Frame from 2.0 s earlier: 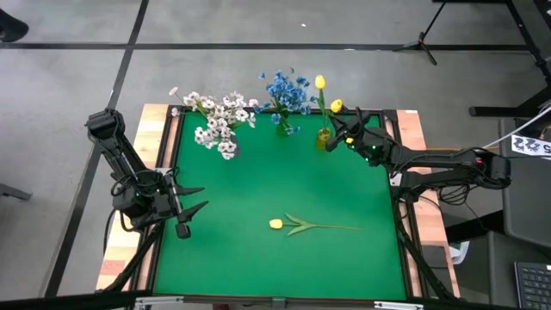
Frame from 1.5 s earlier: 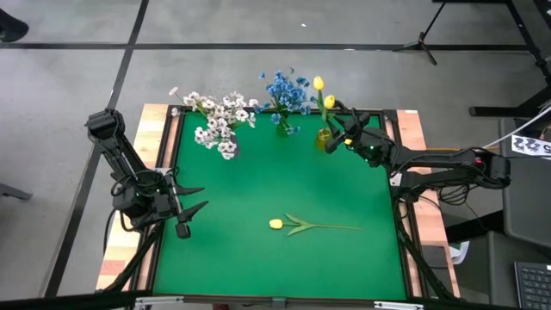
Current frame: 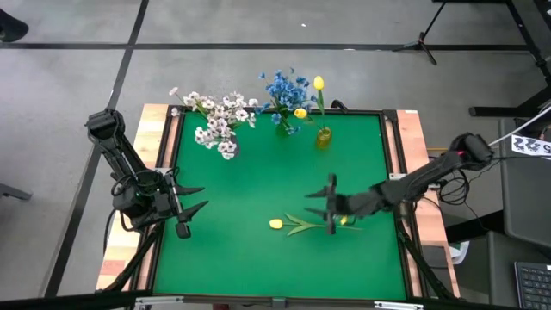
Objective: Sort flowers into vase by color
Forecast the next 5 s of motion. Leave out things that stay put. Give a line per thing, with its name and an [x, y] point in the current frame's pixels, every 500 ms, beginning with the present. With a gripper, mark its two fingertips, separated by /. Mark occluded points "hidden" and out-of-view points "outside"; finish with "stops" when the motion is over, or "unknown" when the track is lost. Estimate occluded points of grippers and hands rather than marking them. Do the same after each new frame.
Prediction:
yellow tulip: [307, 226] [307, 226] [307, 226] [307, 226] [307, 225] [307, 225] [307, 223] [317, 189] [328, 155] [346, 128] [371, 120]
robot's right gripper: [305, 207]/[305, 196] [291, 227]/[291, 217] [307, 233]/[307, 223] [308, 230]/[308, 220] [308, 229]/[309, 219] [308, 227]/[309, 218] [308, 223]/[308, 222] [299, 203]/[300, 201] [326, 154]/[326, 154] [337, 127]/[337, 126] [367, 113]/[368, 112]

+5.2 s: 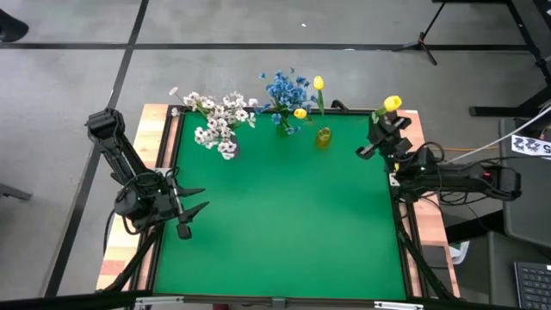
yellow tulip: [381, 121] [346, 106] [331, 104] [329, 106] [327, 108] [324, 111] stops
robot's left gripper: [205, 190]/[208, 202] [205, 190]/[208, 202] [204, 189]/[208, 200] [205, 189]/[208, 200] [205, 189]/[208, 200] [204, 189]/[208, 200] [202, 185]/[205, 196] [194, 176]/[194, 187] [187, 169]/[185, 180] [187, 165]/[187, 176] [184, 155]/[182, 165]
robot's right gripper: [371, 114]/[372, 114] [345, 105]/[345, 105] [329, 104]/[329, 104] [330, 105]/[330, 105] [330, 110]/[330, 110] [322, 119]/[325, 116] [322, 122]/[328, 113] [358, 150]/[353, 137] [333, 167]/[333, 152] [353, 180]/[357, 164] [354, 171]/[358, 156]

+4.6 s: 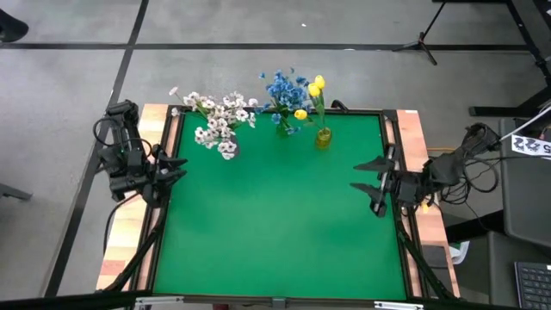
robot's left gripper: [186, 161]/[185, 172] [183, 155]/[181, 165] [181, 146]/[179, 156] [181, 145]/[179, 155] [185, 159]/[181, 167] [128, 195]/[112, 206] [135, 202]/[120, 210] [131, 220]/[115, 225] [112, 228]/[98, 230] [118, 238]/[104, 240] [124, 244]/[110, 246]
robot's right gripper: [352, 183]/[355, 168] [358, 165]/[363, 151] [396, 166]/[398, 150] [393, 172]/[394, 156] [391, 177]/[391, 161] [389, 178]/[388, 162] [391, 175]/[391, 160] [388, 178]/[388, 163] [380, 182]/[380, 167] [372, 189]/[372, 175] [369, 192]/[369, 178]

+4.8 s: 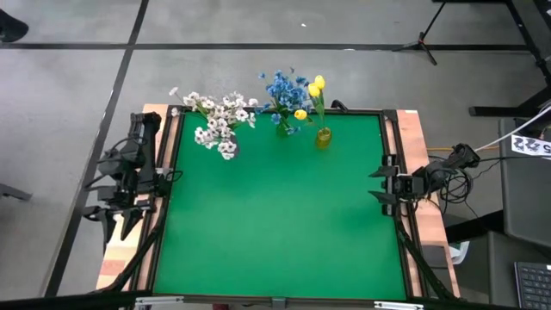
robot's left gripper: [120, 240]/[107, 242] [127, 248]/[113, 250] [133, 250]/[121, 253] [178, 232]/[168, 241] [207, 203]/[201, 214] [215, 187]/[210, 198] [211, 187]/[205, 197] [207, 189]/[199, 199] [207, 192]/[199, 201] [208, 187]/[201, 197] [212, 179]/[206, 189]
robot's right gripper: [369, 192]/[369, 178] [367, 193]/[367, 179] [365, 194]/[365, 180] [355, 184]/[357, 172] [355, 178]/[359, 165] [341, 175]/[344, 163] [356, 173]/[358, 160] [360, 168]/[362, 155] [347, 182]/[348, 170] stops

